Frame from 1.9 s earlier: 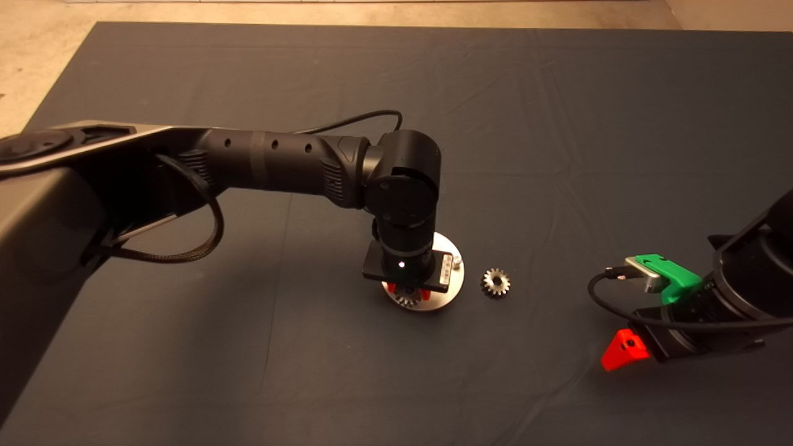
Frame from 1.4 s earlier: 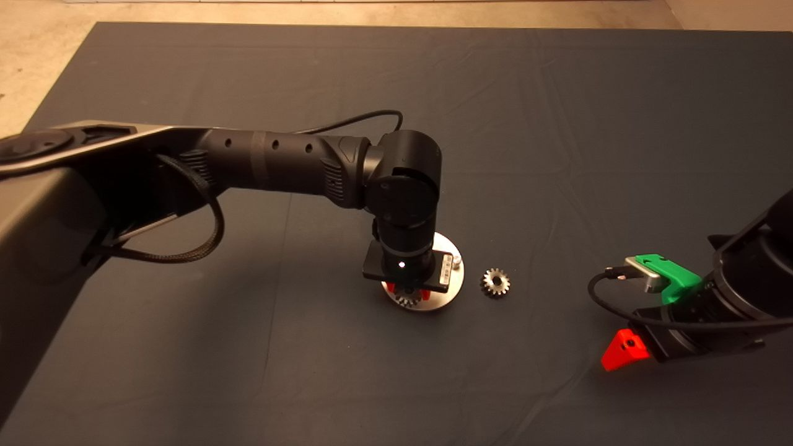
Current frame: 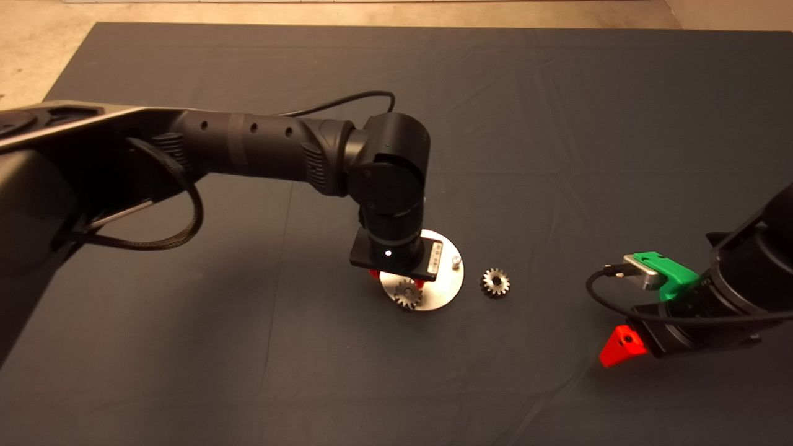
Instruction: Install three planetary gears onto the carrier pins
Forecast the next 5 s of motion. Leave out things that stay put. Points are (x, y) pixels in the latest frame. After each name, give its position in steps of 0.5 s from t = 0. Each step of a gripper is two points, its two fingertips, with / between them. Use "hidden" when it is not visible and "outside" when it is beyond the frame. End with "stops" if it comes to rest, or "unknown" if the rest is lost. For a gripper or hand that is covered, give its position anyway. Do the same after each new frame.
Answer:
robot's left gripper: (391, 280)/(423, 285) (348, 280)/(387, 284) (322, 303)/(370, 307) (311, 317)/(365, 322) (296, 325)/(351, 329) (288, 341)/(343, 346) (284, 347)/(340, 351) (281, 347)/(336, 350) (276, 347)/(332, 350) (256, 360)/(313, 363) (252, 368)/(309, 372)
robot's right gripper: (611, 366)/(679, 359) (584, 322)/(644, 314) (538, 291)/(591, 280) (506, 291)/(557, 276) (475, 286)/(525, 269) (467, 287)/(515, 269) (467, 286)/(514, 267) (470, 290)/(517, 268) (478, 297)/(522, 272) (479, 295)/(519, 266) (478, 295)/(517, 265)

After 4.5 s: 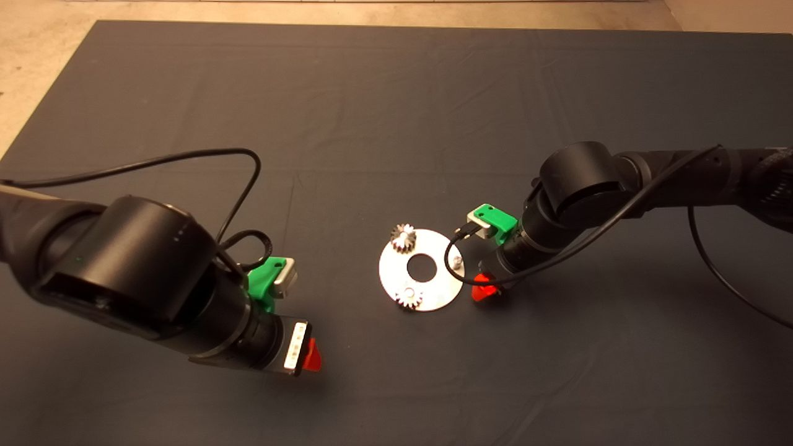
robot's left gripper: (255, 361)/(312, 364) (252, 368)/(309, 372) (249, 369)/(306, 374) (234, 371)/(291, 374) stops
robot's right gripper: (479, 295)/(519, 266) (478, 295)/(517, 265) (478, 293)/(516, 262) (479, 291)/(514, 263) (481, 293)/(512, 267) (483, 291)/(509, 269) (484, 293)/(507, 274) (486, 294)/(505, 278) stops

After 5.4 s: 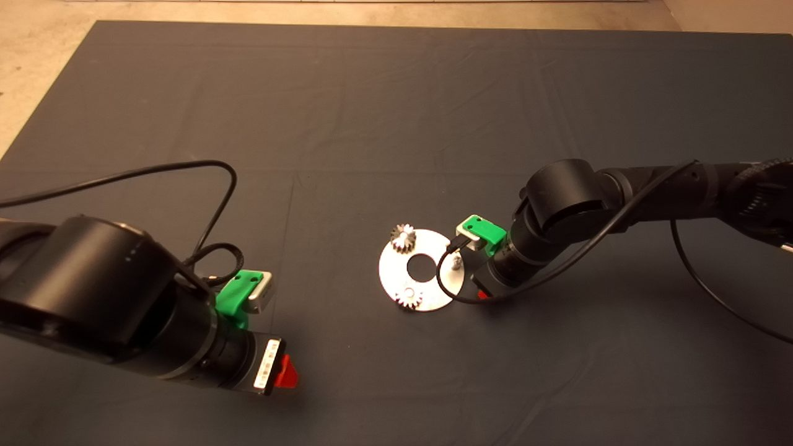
small silver gear: (492, 285) (479, 274) (466, 262) (454, 251) (455, 250) (456, 248) (456, 252) (456, 255) stops
robot's right gripper: (484, 295)/(498, 282) (475, 283)/(489, 271) (463, 267)/(477, 254) (449, 256)/(464, 243) (449, 253)/(464, 241) (451, 252)/(465, 240) (451, 259)/(465, 247) (451, 263)/(466, 251) stops

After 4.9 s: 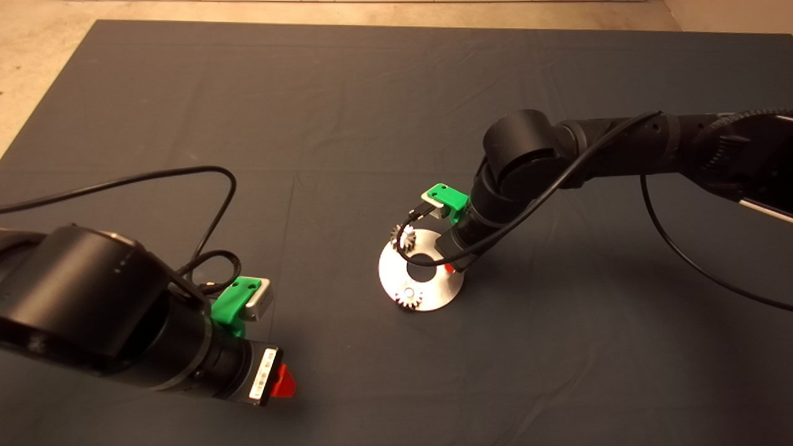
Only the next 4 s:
robot's left gripper: (227, 385)/(285, 391) (226, 386)/(284, 393) (226, 386)/(284, 393) (226, 386)/(284, 393) (226, 386)/(284, 393) (226, 386)/(284, 393) (226, 387)/(284, 394) (232, 395)/(292, 399) (257, 395)/(318, 402)
robot's right gripper: (452, 269)/(466, 257) (452, 269)/(466, 258) (452, 272)/(467, 260) (452, 272)/(467, 260) (452, 274)/(468, 260) (453, 275)/(474, 257) (490, 265)/(518, 243) (595, 351)/(642, 332) (588, 381)/(646, 362)

